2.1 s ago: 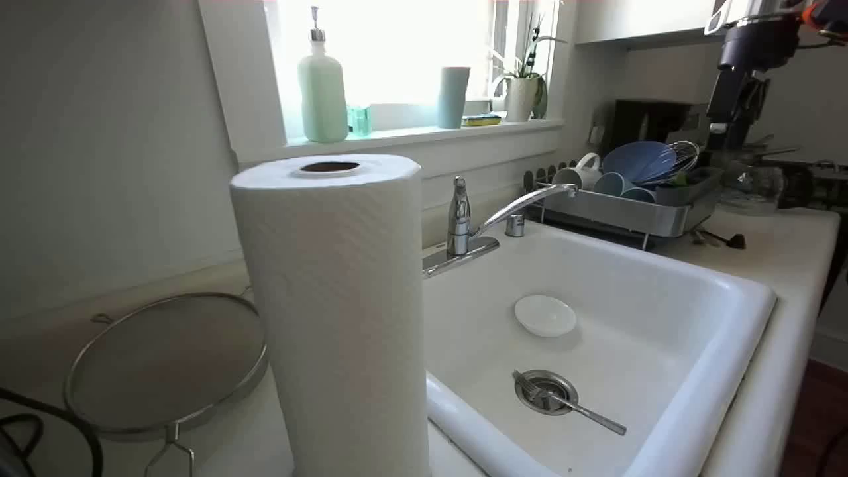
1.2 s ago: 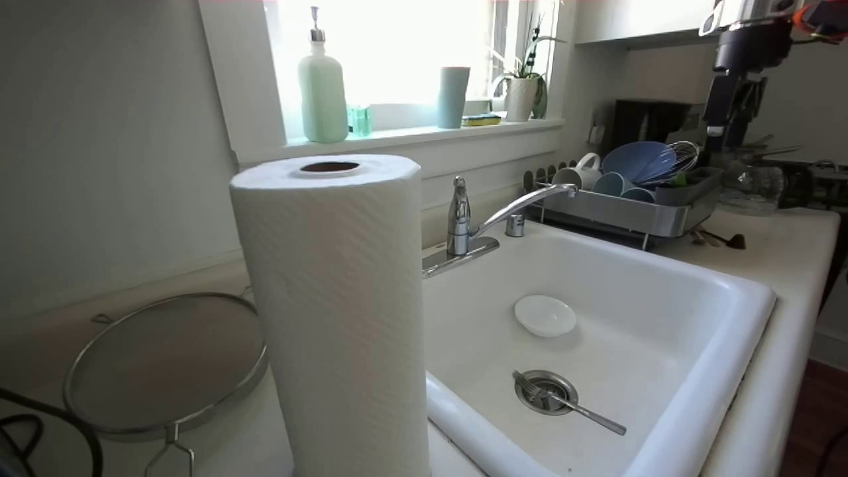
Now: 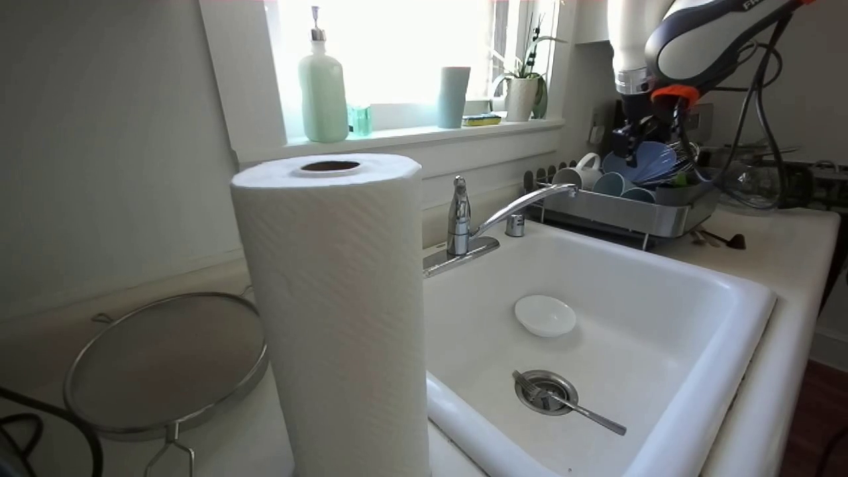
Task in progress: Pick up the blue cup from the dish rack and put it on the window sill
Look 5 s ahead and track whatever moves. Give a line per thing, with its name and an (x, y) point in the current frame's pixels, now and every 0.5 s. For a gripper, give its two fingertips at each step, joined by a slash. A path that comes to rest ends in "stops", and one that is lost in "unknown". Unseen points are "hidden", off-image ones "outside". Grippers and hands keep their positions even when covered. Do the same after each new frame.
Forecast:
light blue cup: (613, 189) (613, 189) (613, 189) (613, 189) (613, 189) (612, 188) (611, 187) (603, 180) (598, 172) (593, 154) (575, 131)
gripper: (663, 140)/(632, 165) (655, 143)/(623, 167) (648, 152)/(617, 176) (644, 159)/(613, 180) (635, 168)/(615, 181) (624, 172)/(621, 174) (622, 165)/(621, 166) (617, 163)/(616, 164) (612, 150)/(610, 151) (607, 132)/(606, 133) (601, 104)/(599, 105)

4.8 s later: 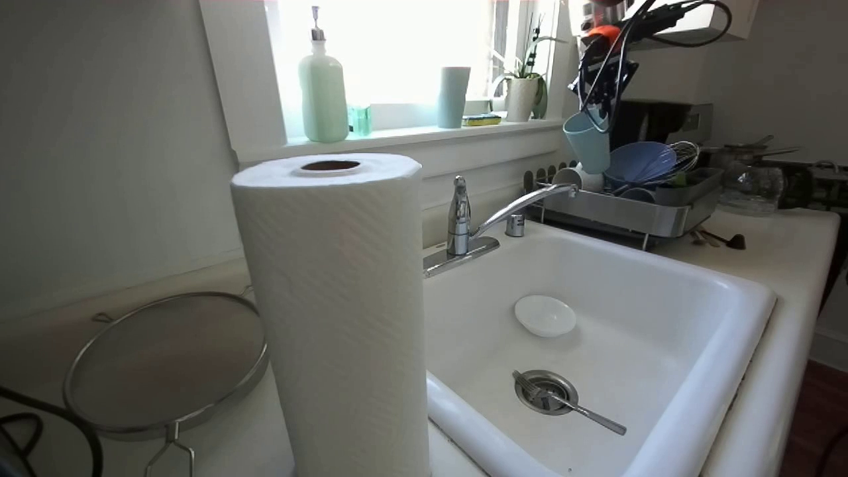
light blue cup: (590, 140) (553, 118) (507, 95) (472, 92) (460, 93) (451, 90) (433, 88) (425, 92) (423, 94) stops
gripper: (606, 115)/(605, 116) (578, 92)/(577, 93) (531, 69)/(529, 69) (497, 73)/(495, 73) (488, 74)/(486, 74) (479, 73)/(477, 72) (459, 69)/(457, 69) (449, 79)/(448, 78) (448, 78)/(446, 77) (451, 78)/(434, 70) (455, 76)/(420, 57)

